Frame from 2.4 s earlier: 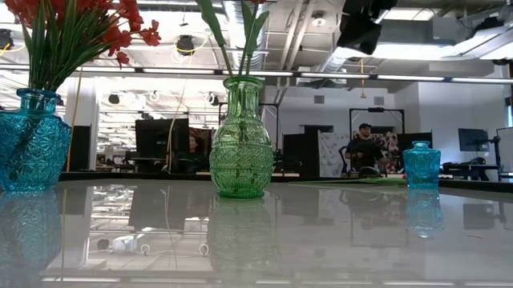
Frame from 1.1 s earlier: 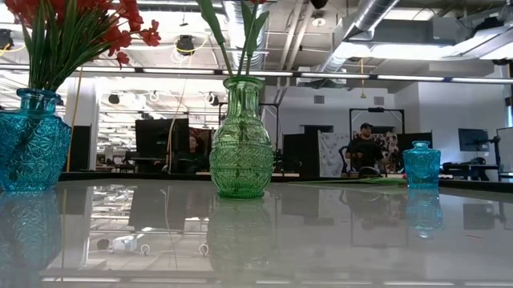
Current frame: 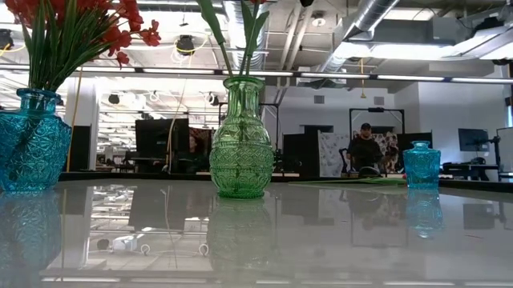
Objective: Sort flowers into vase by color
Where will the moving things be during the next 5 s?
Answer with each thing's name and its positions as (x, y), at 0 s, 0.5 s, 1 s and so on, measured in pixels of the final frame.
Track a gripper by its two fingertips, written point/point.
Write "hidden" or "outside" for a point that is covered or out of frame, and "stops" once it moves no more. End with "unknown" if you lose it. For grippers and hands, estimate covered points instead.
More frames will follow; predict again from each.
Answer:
red tulip: (255, 20) (253, 24) (250, 34) (248, 46) (247, 56) (246, 66) (248, 69) (251, 70) stops
robot's right gripper: outside outside outside outside (244, 10)/(244, 12) (247, 19)/(245, 28) (295, 4)/(288, 29) (448, 15)/(423, 54) outside outside outside

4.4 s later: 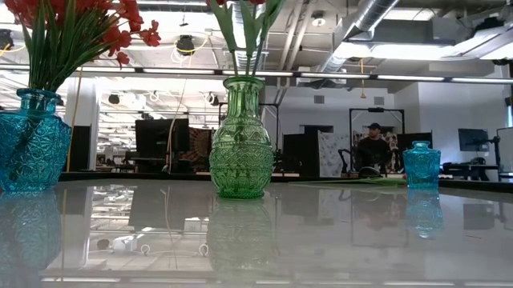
red tulip: (253, 70) (253, 70) (253, 70) (253, 70) (253, 70) (253, 70) (255, 70) (261, 70) stops
orange tulip: hidden hidden hidden hidden hidden hidden (416, 36) (400, 47) (388, 60) (377, 64) (388, 65)
robot's right gripper: outside outside outside outside outside (483, 77)/(481, 77) (431, 39)/(429, 39) (401, 51)/(401, 51) (395, 64)/(395, 63) (391, 61)/(390, 60) (394, 60)/(392, 60)

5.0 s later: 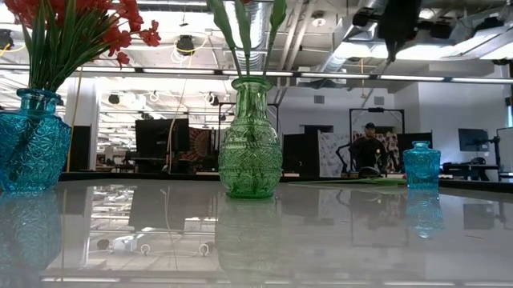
orange tulip: (387, 64) (401, 76) (421, 67) (435, 70) (441, 81) (433, 85) (426, 94) (419, 102) (416, 109) (416, 112) (418, 116)
robot's right gripper: (394, 60)/(392, 59) (406, 64)/(405, 64) (433, 56)/(432, 56) (444, 64)/(443, 64) (448, 63)/(446, 63) (439, 67)/(438, 67) (432, 73)/(430, 74) (421, 82)/(419, 82) (417, 85)/(414, 86) (418, 87)/(414, 87) (424, 88)/(408, 89)

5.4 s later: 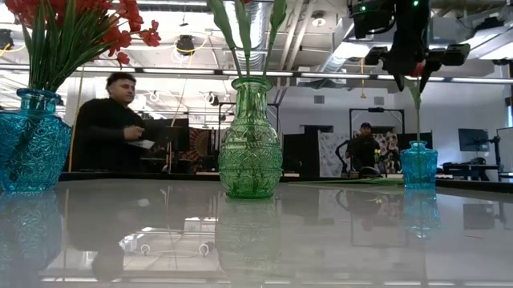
robot's right gripper: (423, 91)/(404, 90) (428, 94)/(407, 93) (424, 93)/(403, 92) (347, 61)/(355, 72) (297, 41)/(312, 57) (296, 41)/(311, 56) (297, 41)/(311, 56) (284, 72)/(297, 85) (278, 126)/(290, 134) (305, 149)/(313, 147) (341, 164)/(342, 160)

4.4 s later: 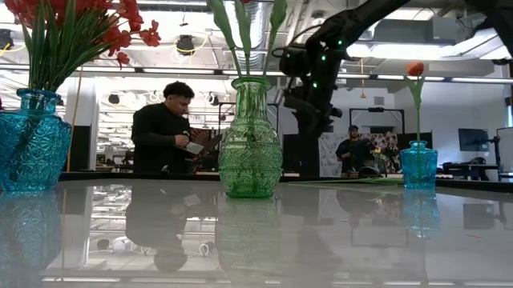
orange tulip: (367, 181) (367, 181) (367, 181) (367, 181) (365, 171) (353, 121) (342, 71) (336, 25) (351, 2) hidden hidden
robot's right gripper: (299, 146)/(308, 146) (335, 162)/(338, 158) (353, 172)/(353, 169) (350, 173)/(350, 170) (361, 197)/(359, 194) (341, 178)/(341, 178) (310, 109)/(310, 109) outside outside outside outside

